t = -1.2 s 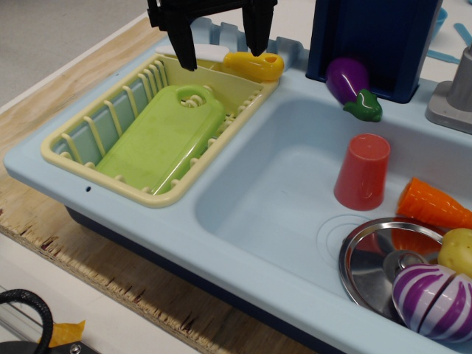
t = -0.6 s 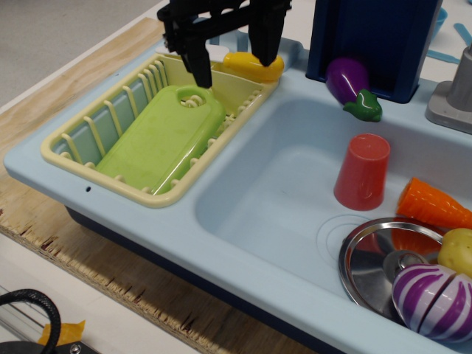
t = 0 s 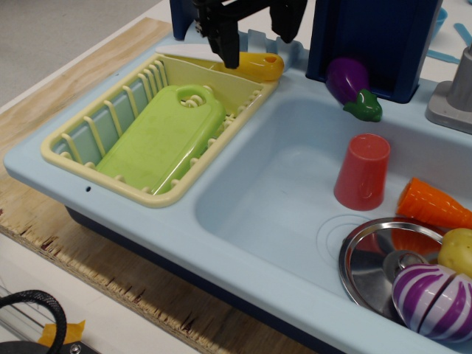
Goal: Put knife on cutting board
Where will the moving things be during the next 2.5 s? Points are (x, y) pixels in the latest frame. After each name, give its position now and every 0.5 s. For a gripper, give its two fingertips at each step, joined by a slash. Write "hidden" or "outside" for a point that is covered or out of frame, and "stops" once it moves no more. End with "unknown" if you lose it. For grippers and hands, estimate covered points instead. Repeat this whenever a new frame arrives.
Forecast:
toy knife with yellow handle: (229, 60) (229, 60) (223, 65) (224, 67) (207, 70) (182, 89)
black robot gripper: (232, 67)/(287, 41) (219, 76)/(270, 49) (218, 95)/(259, 66) (226, 93)/(250, 74) (202, 95)/(228, 81) (169, 107)/(199, 104)

